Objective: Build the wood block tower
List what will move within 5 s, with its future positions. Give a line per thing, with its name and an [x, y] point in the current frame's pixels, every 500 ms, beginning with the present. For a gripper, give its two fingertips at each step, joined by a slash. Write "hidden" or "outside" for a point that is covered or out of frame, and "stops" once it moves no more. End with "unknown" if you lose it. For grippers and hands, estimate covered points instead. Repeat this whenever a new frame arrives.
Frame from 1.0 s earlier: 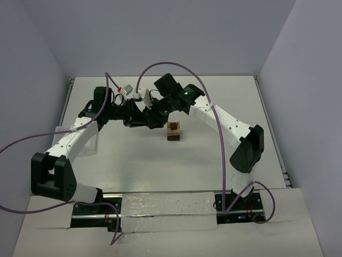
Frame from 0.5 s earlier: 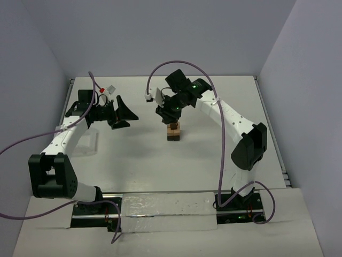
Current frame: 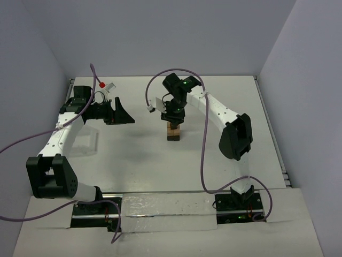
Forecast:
robot's right gripper: [175, 125]/[174, 120] [175, 125]/[174, 120] [175, 126]/[174, 121] [174, 126]/[173, 121] [174, 126]/[173, 121] [174, 127]/[173, 122] [174, 127]/[172, 122] [174, 127]/[173, 122] [174, 128]/[173, 122] [174, 130]/[173, 123] [174, 133]/[172, 119]

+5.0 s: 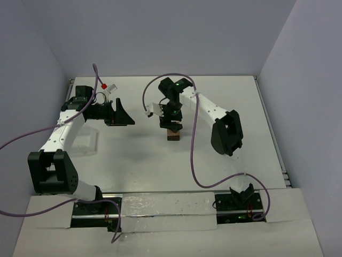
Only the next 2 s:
robot's left gripper: [127, 124]/[135, 122] [122, 120]/[132, 122] [108, 119]/[123, 121] [99, 125]/[116, 127] [90, 126]/[109, 128]
robot's right gripper: [175, 133]/[172, 120] [170, 117]/[170, 99] [202, 104]/[218, 91] [214, 128]/[232, 126] [218, 125]/[236, 126]

